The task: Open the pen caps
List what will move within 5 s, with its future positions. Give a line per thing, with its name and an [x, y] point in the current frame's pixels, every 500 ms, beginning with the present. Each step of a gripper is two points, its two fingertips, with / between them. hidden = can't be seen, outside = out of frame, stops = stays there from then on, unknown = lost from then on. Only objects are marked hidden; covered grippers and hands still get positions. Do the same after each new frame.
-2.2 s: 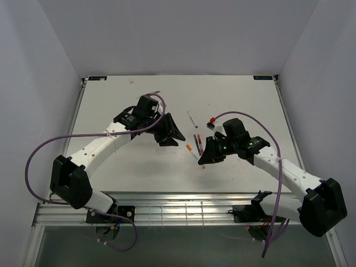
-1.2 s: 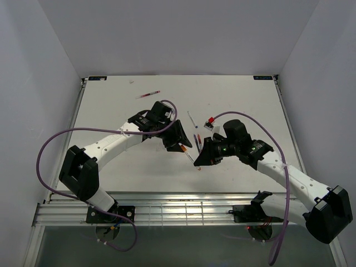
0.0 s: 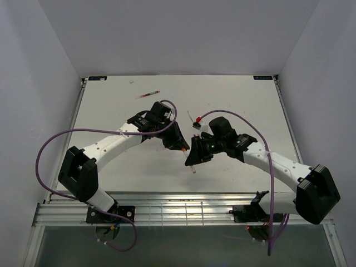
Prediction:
white marker with orange end: [189, 161] [182, 147] [182, 137] [184, 128] [211, 102] [210, 107] [206, 109] [202, 112] [198, 118] stops
orange marker cap: [184, 149] [174, 137] [168, 126] [155, 112] [153, 122] [154, 126] [156, 127] stops
robot's left gripper: [188, 149]/[189, 148] [178, 138]/[179, 137] [170, 127]/[171, 125] [157, 112]/[159, 111] [155, 122]/[157, 121] [155, 129]/[157, 128] [156, 129]/[159, 127] [157, 130]/[161, 127] [151, 137]/[157, 132] [144, 129]/[152, 123] [136, 116]/[146, 111]
robot's right gripper: [185, 163]/[188, 163] [182, 150]/[183, 149] [178, 145]/[179, 144] [179, 131]/[180, 131] [204, 107]/[205, 107] [204, 114]/[205, 114] [202, 117]/[203, 117] [199, 119]/[200, 119] [195, 120]/[199, 120] [202, 119]/[208, 120] [201, 127]/[208, 127]

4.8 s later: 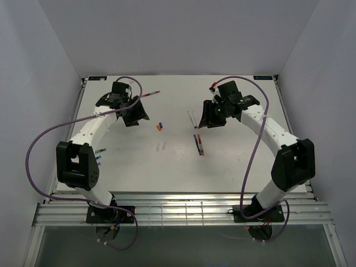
robot's left gripper: [138, 123]/[148, 118] [138, 102]/[147, 99] [142, 90]/[151, 91] [143, 86]/[152, 88] [141, 88]/[150, 89] [134, 94]/[143, 92] [137, 95]/[145, 93] [140, 102]/[147, 100] [143, 103]/[150, 102] [143, 104]/[148, 103] [148, 106]/[150, 106]
robot's right gripper: [200, 126]/[208, 126] [205, 134]/[213, 134] [202, 138]/[209, 138] [207, 138]/[214, 139] [206, 139]/[214, 140] [206, 140]/[213, 142] [205, 142]/[213, 144] [206, 144]/[214, 146] [207, 145]/[214, 146] [208, 146]/[216, 148] [211, 146]/[218, 147]

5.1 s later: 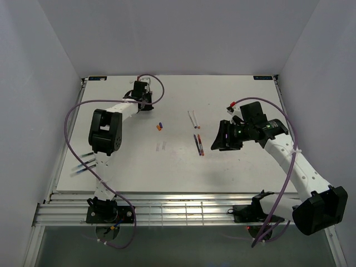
pink pen: [151, 100] [165, 111] [162, 124] [164, 131] [162, 133] [162, 136] [163, 137] [163, 137] [159, 127] [168, 131] [193, 137]
clear pen cap: hidden [163, 122] [160, 137] [159, 144] [157, 147] [158, 150] [159, 151] [159, 152] [155, 141] [154, 149] [153, 149]
robot's left gripper: [150, 108]/[151, 108] [162, 120]/[164, 120] [159, 138]/[160, 138] [159, 143]/[160, 143] [158, 145]/[159, 145] [157, 150]/[160, 150] [161, 151]/[164, 151] [163, 153]/[164, 153] [159, 143]/[160, 143] [156, 147]/[158, 147] [156, 149]/[158, 149]
robot's right gripper: [212, 148]/[219, 149] [207, 148]/[217, 150] [190, 136]/[198, 138] [165, 132]/[171, 135] [155, 137]/[159, 139] [153, 141]/[154, 141] [153, 141]/[153, 142] [154, 142]/[154, 142] [153, 132]/[153, 133] [165, 133]/[166, 133] [197, 139]/[198, 139]

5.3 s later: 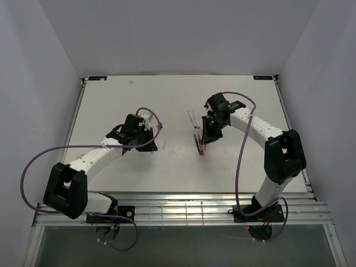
robot's left gripper: [155, 149]/[156, 149] [151, 148]/[152, 148] [153, 147]/[155, 147] [153, 145]/[157, 144] [151, 145]/[155, 144] [143, 139]/[157, 133] [146, 139]/[159, 129] [138, 144]/[148, 130] [125, 134]/[135, 119] [104, 140]/[111, 123] [96, 145]/[99, 129]
robot's right gripper: [203, 143]/[203, 143] [209, 147]/[210, 147] [210, 148]/[210, 148] [209, 149]/[210, 149] [206, 148]/[209, 149] [205, 144]/[209, 144] [212, 133]/[220, 132] [211, 139]/[226, 141] [211, 141]/[225, 144] [212, 147]/[227, 149] [212, 148]/[227, 150]

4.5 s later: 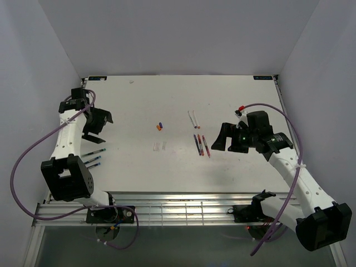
green pen: [93, 152] [93, 152] [93, 152] [93, 152] [93, 152] [93, 152] [93, 152] [93, 150] [93, 140] [116, 112] [169, 118]
clear pen cap: [81, 156] hidden hidden hidden hidden hidden hidden hidden hidden hidden [186, 109]
robot's left gripper: [104, 140]/[111, 123] [96, 145]/[99, 129] [93, 150]/[94, 135] [96, 154]/[95, 140] [97, 155]/[96, 142] [97, 156]/[95, 143] [95, 156]/[93, 144] [94, 153]/[93, 146] [93, 146]/[93, 146] [115, 105]/[115, 105] [180, 117]/[180, 117]
robot's right gripper: [212, 147]/[227, 149] [212, 148]/[227, 150] [214, 150]/[229, 151] [215, 151]/[231, 151] [215, 150]/[231, 150] [216, 149]/[232, 150] [216, 148]/[232, 149] [216, 148]/[232, 149] [217, 147]/[233, 149] [215, 141]/[230, 143] [197, 141]/[207, 144]

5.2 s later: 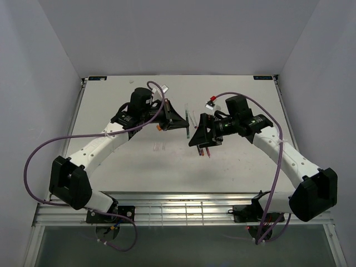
green pen: [187, 125] [184, 129] [182, 135] [182, 144] [184, 148] [183, 149] [181, 146] [187, 163] [211, 149] [217, 146] [217, 145]
clear pen cap: [186, 109] [183, 114] [180, 120] [179, 128] [179, 133] [177, 134] [171, 134] [156, 126] [150, 142] [150, 147] [151, 147]
robot's left gripper: [188, 124]/[188, 124] [185, 129]/[185, 129] [183, 134]/[183, 134] [178, 137]/[183, 133] [180, 133]/[183, 131] [177, 133]/[178, 132] [172, 134]/[173, 132] [156, 125]/[158, 124] [150, 144]/[152, 144] [146, 150]/[148, 149] [149, 149]/[151, 148]
robot's right gripper: [189, 143]/[199, 145] [182, 139]/[187, 141] [177, 141]/[178, 141] [180, 152]/[180, 152] [181, 156]/[181, 156] [180, 154]/[181, 154] [186, 152]/[187, 152] [190, 169]/[191, 169] [213, 152]/[214, 152] [221, 149]/[222, 149] [218, 151]/[219, 151]

